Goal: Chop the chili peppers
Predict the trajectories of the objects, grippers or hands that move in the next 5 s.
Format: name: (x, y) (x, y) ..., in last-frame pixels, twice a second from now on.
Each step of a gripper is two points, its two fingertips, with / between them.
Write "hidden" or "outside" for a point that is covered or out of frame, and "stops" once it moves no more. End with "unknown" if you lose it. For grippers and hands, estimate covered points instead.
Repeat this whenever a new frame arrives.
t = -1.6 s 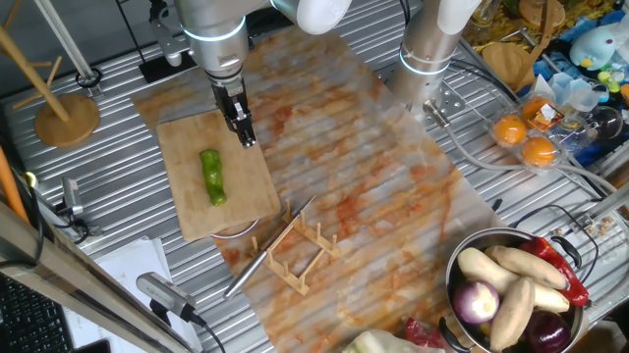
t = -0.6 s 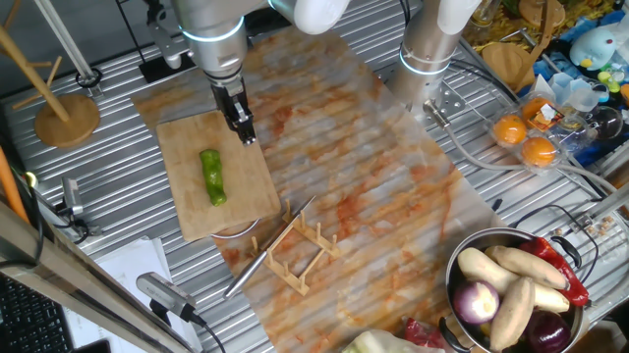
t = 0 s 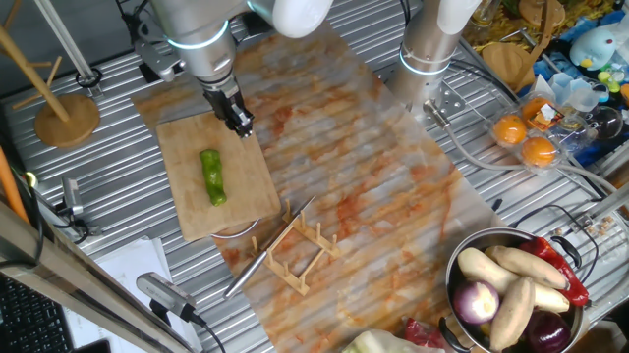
gripper: (245, 136)/(232, 125) (239, 131)/(239, 131) (239, 131)/(239, 131) (239, 131)/(239, 131) (239, 132)/(239, 132) (236, 139)/(236, 139) (236, 140)/(236, 140) (235, 141)/(235, 141) (241, 144)/(241, 144) (264, 161)/(264, 161) (266, 163)/(266, 163)

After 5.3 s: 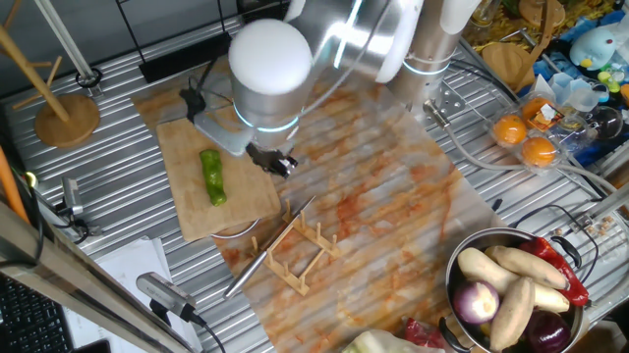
gripper: (266, 166)/(266, 166) (276, 201)/(276, 201) (281, 213)/(281, 213) (282, 215)/(281, 215) (283, 232)/(276, 226) (280, 240)/(273, 235) (280, 245)/(273, 239) stops

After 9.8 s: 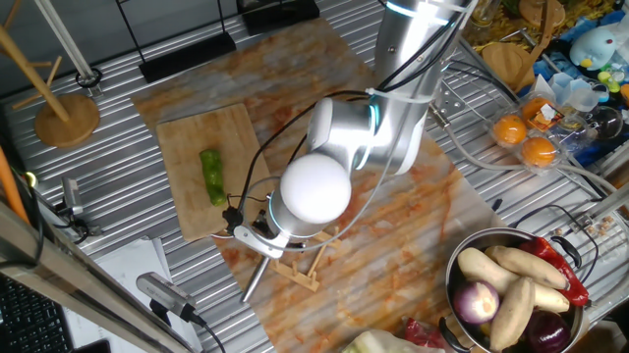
steel kitchen knife: (273, 246) (274, 246) (274, 245) (274, 241) (276, 230) (275, 216) (264, 204) (248, 195) (244, 192) (235, 180) (208, 160)
gripper: (275, 237)/(275, 237) (277, 238)/(273, 236) (278, 240)/(271, 236) (275, 237)/(274, 237) (274, 228)/(273, 228) (281, 215)/(281, 215) (269, 199)/(269, 198) (254, 191)/(254, 191) (254, 191)/(254, 190) (250, 185)/(249, 185) (216, 163)/(215, 162)

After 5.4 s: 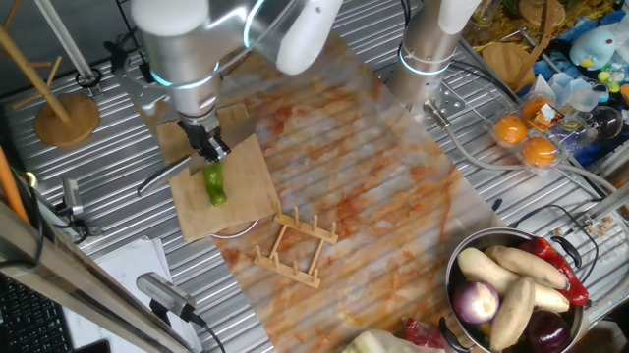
steel kitchen knife: (200, 155) (191, 158) (184, 164) (194, 175) (198, 176) (200, 177) (201, 178) (203, 182) stops
gripper: (209, 159)/(209, 159) (206, 160)/(206, 159) (192, 167)/(192, 167) (203, 180)/(203, 180) (209, 179)/(209, 179) (210, 181)/(210, 181) (212, 182)/(212, 182) stops

